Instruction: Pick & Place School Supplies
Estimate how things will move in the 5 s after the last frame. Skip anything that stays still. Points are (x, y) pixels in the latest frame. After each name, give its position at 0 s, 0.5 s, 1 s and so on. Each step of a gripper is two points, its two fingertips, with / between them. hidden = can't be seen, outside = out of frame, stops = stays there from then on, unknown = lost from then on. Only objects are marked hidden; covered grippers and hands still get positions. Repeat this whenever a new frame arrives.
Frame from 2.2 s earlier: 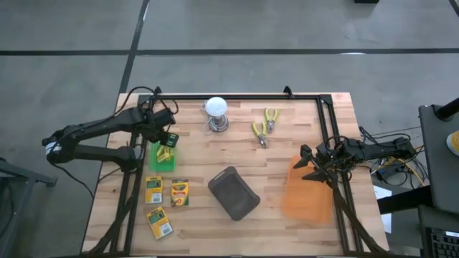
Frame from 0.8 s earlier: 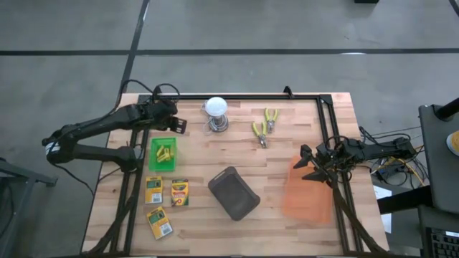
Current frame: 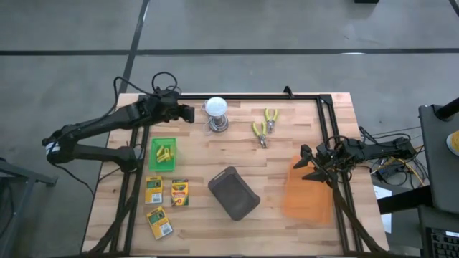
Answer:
robot's left gripper: (188, 105)/(192, 107) (193, 100)/(198, 101) (197, 98)/(201, 101) (196, 108)/(199, 111) (200, 128)/(201, 133) (197, 144)/(198, 149) (185, 162)/(187, 167) (176, 171)/(180, 172) (176, 188)/(182, 188) (171, 196)/(177, 196) (171, 194)/(177, 195)

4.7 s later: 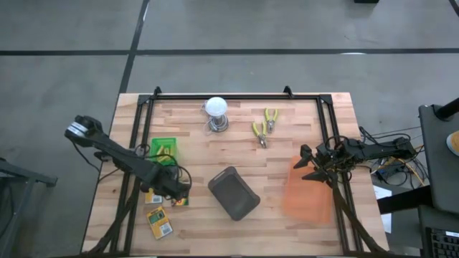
green plastic bin with yellow items: (163, 154) (163, 154) (163, 154) (163, 154) (163, 154) (164, 150) (165, 140) (167, 131) (168, 127) stops
robot's left gripper: (170, 193)/(176, 195) (167, 192)/(173, 194) (163, 190)/(168, 193) (158, 182)/(163, 186) (163, 173)/(166, 179) (161, 171)/(164, 177) (163, 161)/(166, 166) (165, 149)/(169, 153) (164, 151)/(168, 155) (159, 167)/(162, 171) (159, 174)/(161, 178)

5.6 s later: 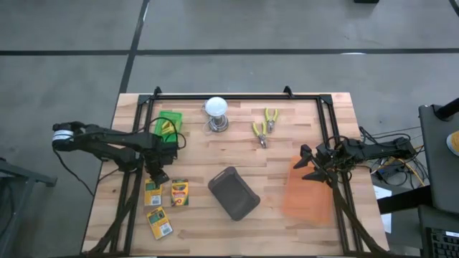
yellow crayon box with barcode: (153, 191) (155, 193) (158, 189) (162, 185) (166, 180) (177, 169) (188, 158) (205, 163) (220, 173) (229, 182) (232, 189)
robot's left gripper: (157, 178)/(159, 182) (159, 180)/(159, 181) (160, 180)/(160, 180) (162, 175)/(162, 175) (164, 166)/(164, 166) (172, 157)/(172, 157) (182, 148)/(183, 148) (198, 151)/(198, 152) (213, 165)/(213, 165) (223, 174)/(223, 175) (229, 180)/(229, 181)

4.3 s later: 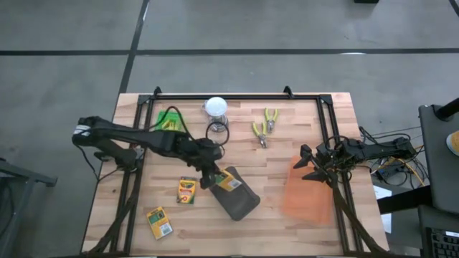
yellow crayon box with barcode: (227, 180) (231, 186) (234, 193) (229, 195) (223, 195) stops
dark gray plastic case: (234, 193) (234, 193) (234, 193) (232, 194) (229, 194) (227, 196) (225, 197) stops
robot's left gripper: (220, 171)/(220, 171) (226, 180)/(226, 180) (231, 183)/(231, 183) (229, 185)/(229, 186) (223, 181)/(223, 182) (223, 181)/(223, 182) (224, 181)/(225, 182) stops

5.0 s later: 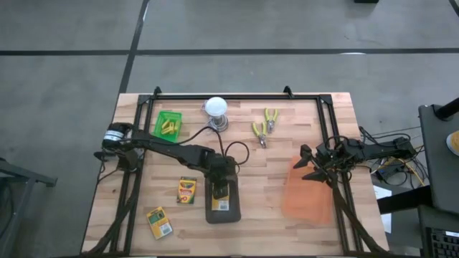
robot's left gripper: (226, 181)/(227, 185) (226, 169)/(227, 173) (203, 160)/(205, 165) (186, 166)/(191, 168) (177, 173)/(188, 175) (174, 177)/(186, 177) (175, 188)/(188, 185) (177, 190)/(192, 188) stops

